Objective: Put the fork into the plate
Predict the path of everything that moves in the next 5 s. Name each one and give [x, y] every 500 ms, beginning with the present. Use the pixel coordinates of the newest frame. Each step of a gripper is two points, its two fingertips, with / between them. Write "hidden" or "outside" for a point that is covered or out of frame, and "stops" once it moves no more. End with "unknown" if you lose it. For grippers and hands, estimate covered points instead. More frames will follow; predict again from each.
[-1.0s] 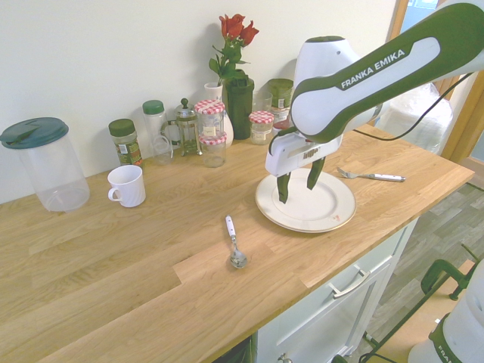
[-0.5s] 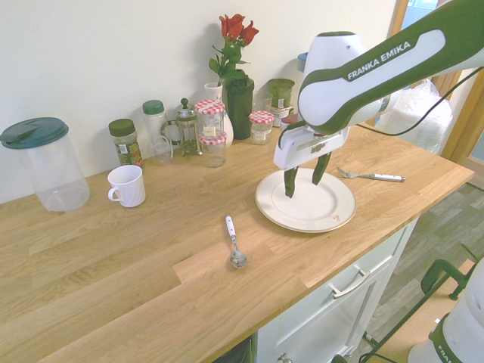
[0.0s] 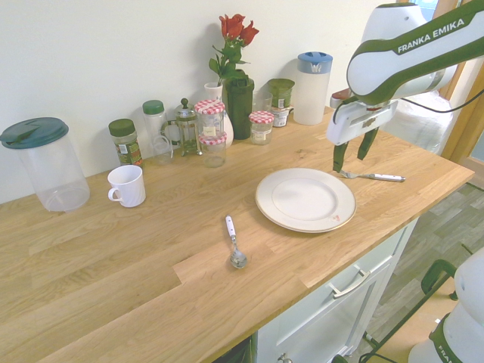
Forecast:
white-handled fork: [373, 176] [373, 176] [373, 176] [373, 176] [373, 176] [373, 174] [373, 171] [373, 163] [368, 154] [353, 157] [331, 166]
robot gripper: [337, 172]/[361, 160] [378, 166]/[396, 153] [372, 178]/[386, 164] [368, 181]/[382, 167] [371, 181]/[381, 171] [374, 179]/[380, 174] [375, 176]/[380, 172] [375, 165]/[380, 161] [368, 156]/[373, 152] [352, 158]/[357, 154] [332, 167]/[336, 163]

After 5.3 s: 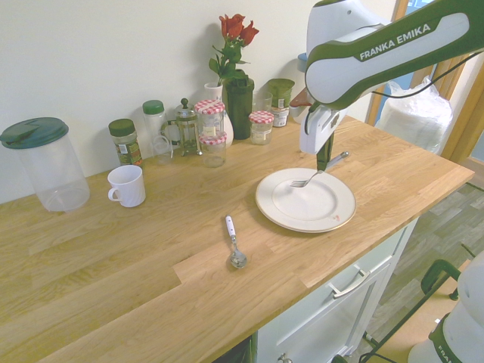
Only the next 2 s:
white-handled fork: [320, 171] [316, 174] [307, 177] [307, 181] [308, 184]
robot gripper: [321, 172]/[324, 168] [320, 175]/[324, 171] [311, 181]/[314, 177] stops

